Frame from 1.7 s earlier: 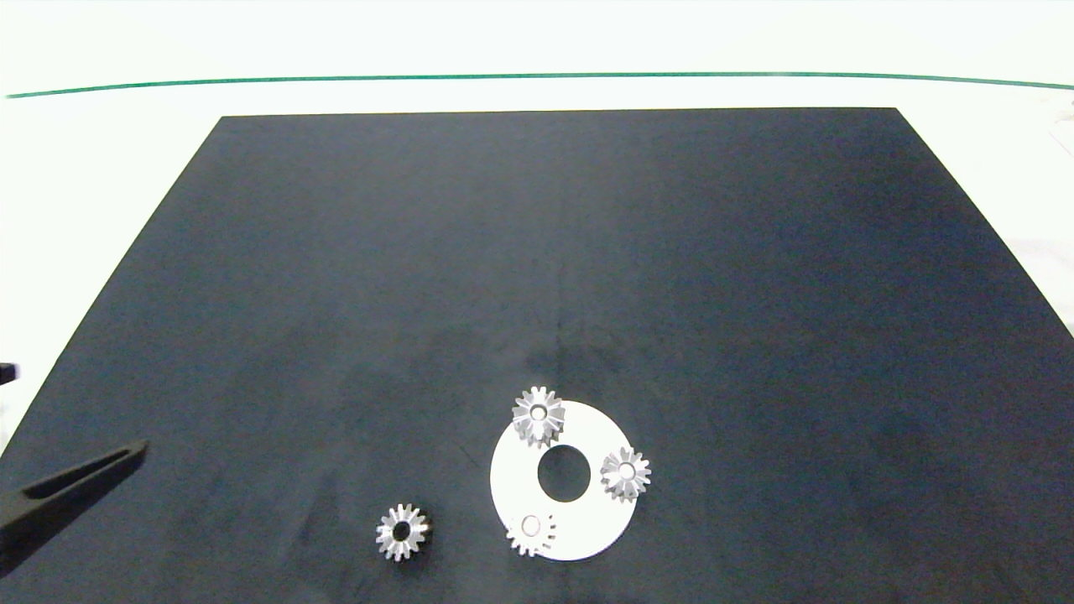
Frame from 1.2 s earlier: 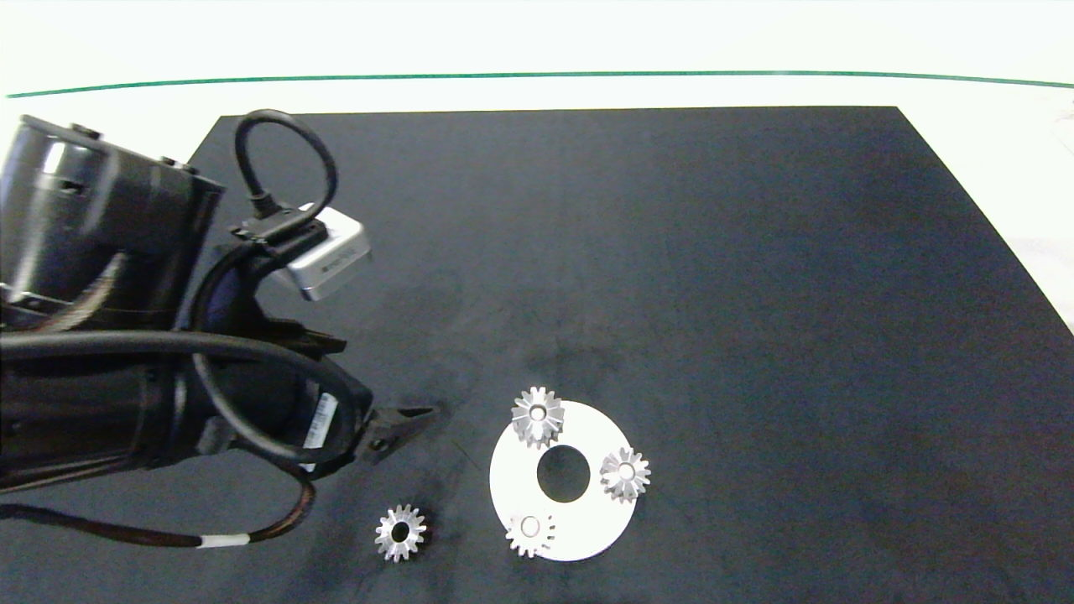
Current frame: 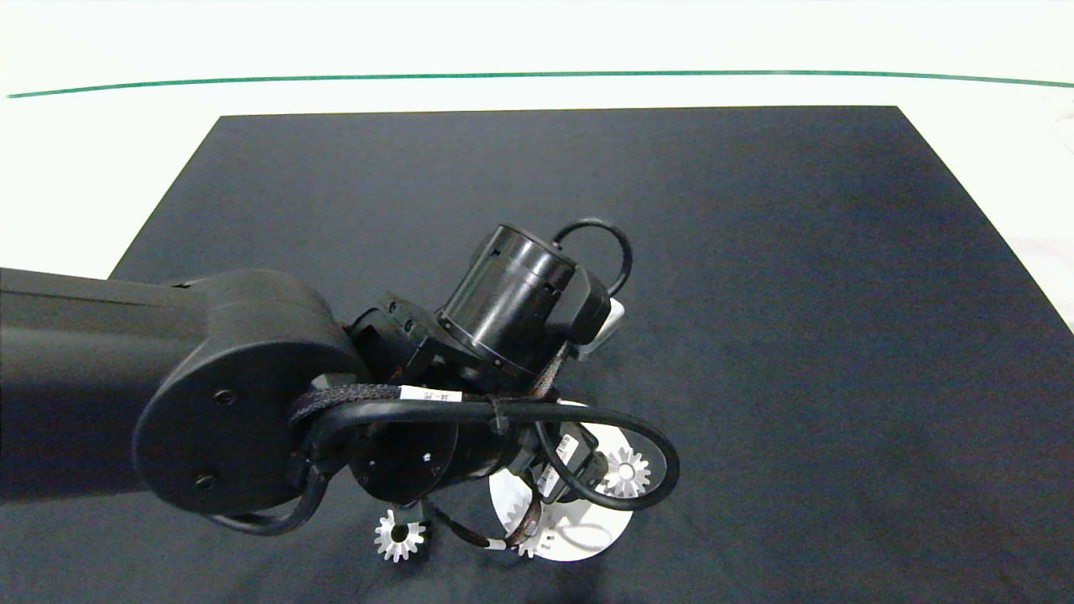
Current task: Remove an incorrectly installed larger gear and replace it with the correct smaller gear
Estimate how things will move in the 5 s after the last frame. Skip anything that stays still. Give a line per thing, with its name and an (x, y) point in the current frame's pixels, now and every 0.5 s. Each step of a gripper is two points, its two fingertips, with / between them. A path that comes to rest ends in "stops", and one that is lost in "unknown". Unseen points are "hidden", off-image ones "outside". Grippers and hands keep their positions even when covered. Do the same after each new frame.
larger silver gear: hidden hidden (537, 416) (538, 417) (539, 418) (541, 419) (546, 424) (551, 414) (520, 388) (467, 369) (418, 377)
robot's left gripper: (509, 372)/(588, 444) (492, 372)/(566, 439) (496, 381)/(560, 441) (508, 390)/(561, 437) (514, 395)/(556, 433) (522, 403)/(552, 430) (531, 412)/(549, 429) (540, 404)/(557, 419) (523, 393)/(541, 408) (442, 364)/(461, 376) (372, 359)/(452, 406)

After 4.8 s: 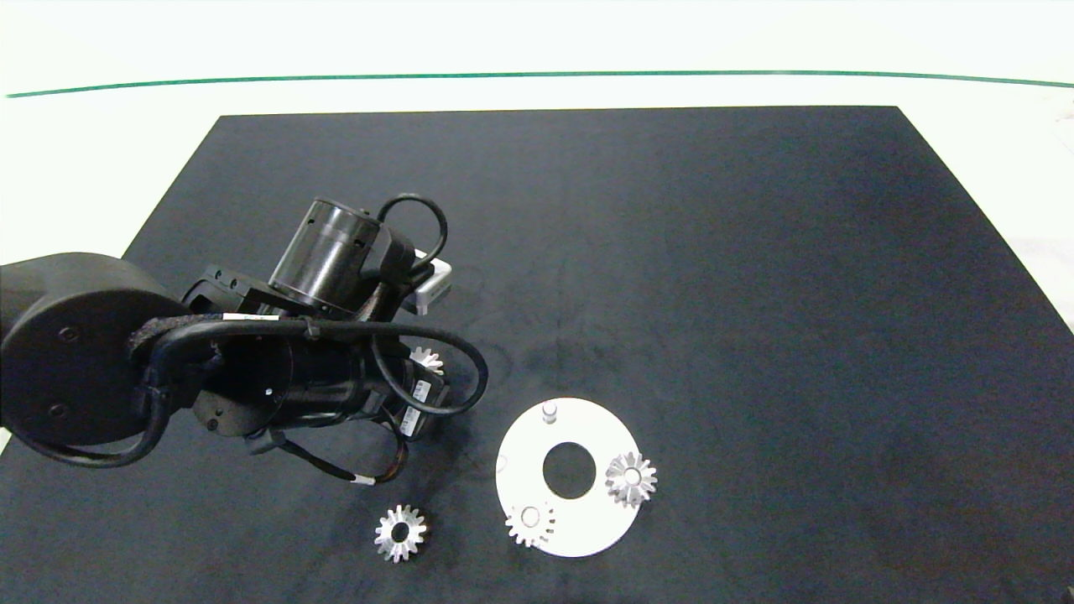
larger silver gear: (420, 369) (416, 388) stops
robot's left gripper: (408, 371)/(426, 381) (371, 366)/(450, 412) (324, 367)/(412, 415) (259, 455)/(358, 512) (320, 492)/(412, 562) (325, 475)/(409, 544) (318, 484)/(401, 551) (327, 486)/(410, 552) (331, 489)/(410, 553) (340, 499)/(405, 552) (343, 508)/(396, 553)

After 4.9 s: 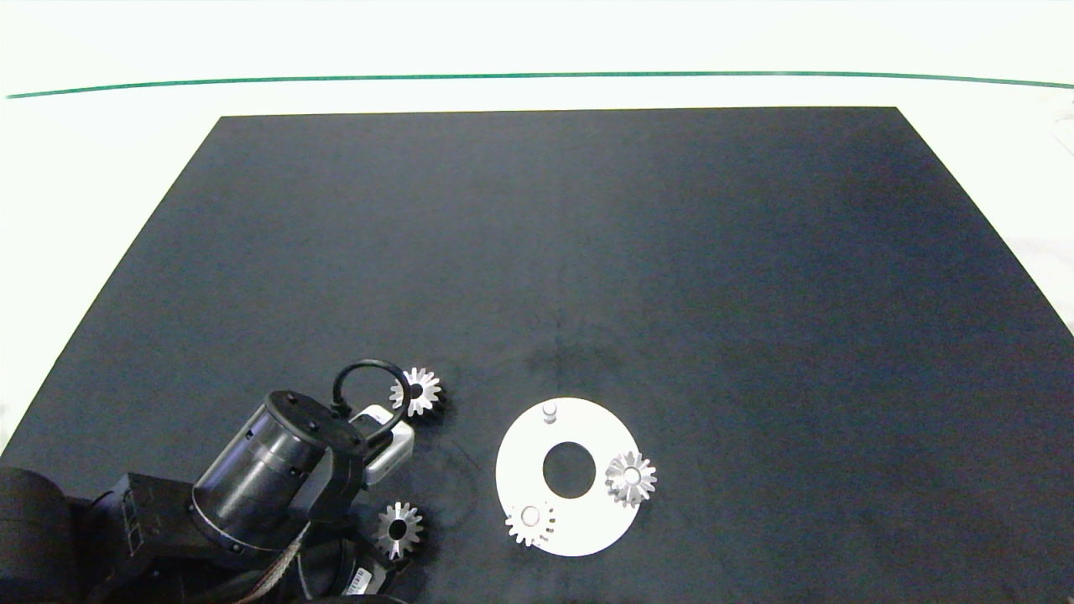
smaller silver gear: (399, 528) (396, 525) (402, 520) (409, 514) (409, 510) (402, 480) (460, 437) (528, 419) (569, 418) (562, 406) (554, 398)
robot's left gripper: (343, 506)/(397, 552) (352, 511)/(393, 547) (371, 517)/(400, 543) (390, 513)/(411, 530) (389, 509)/(410, 526) (382, 479)/(404, 496) (418, 411)/(441, 429) (512, 422)/(535, 444) (561, 414)/(581, 435) (536, 390)/(555, 409) (535, 393)/(553, 412)

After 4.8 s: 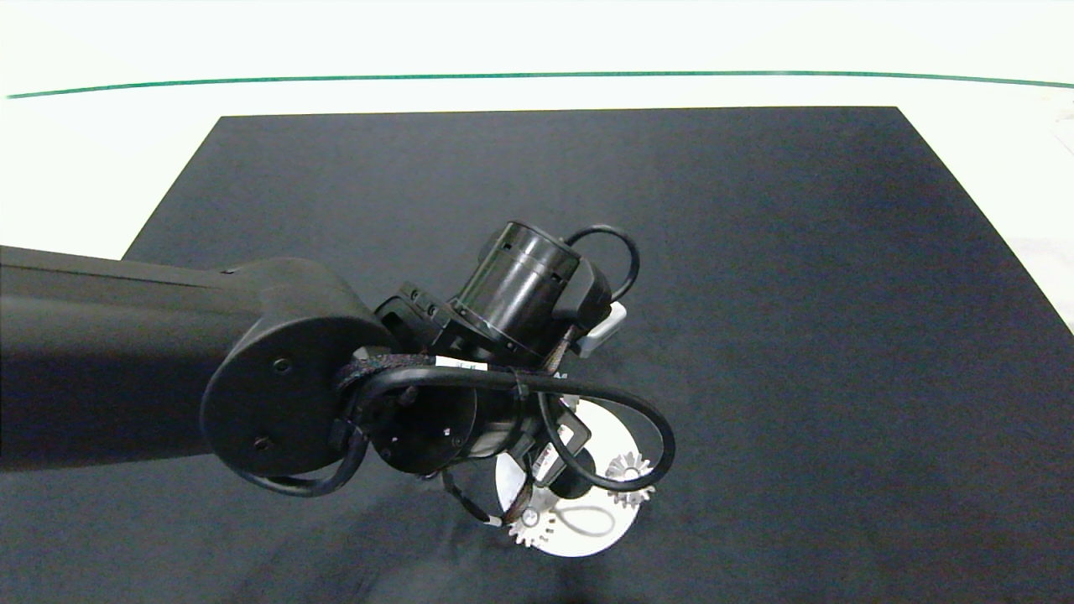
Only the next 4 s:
robot's left gripper: (534, 390)/(553, 410) (534, 396)/(552, 415) (532, 399)/(550, 418) (529, 398)/(547, 417) (525, 394)/(543, 413) (516, 400)/(533, 419) (526, 400)/(544, 420) (530, 401)/(548, 421) (454, 354)/(535, 420)

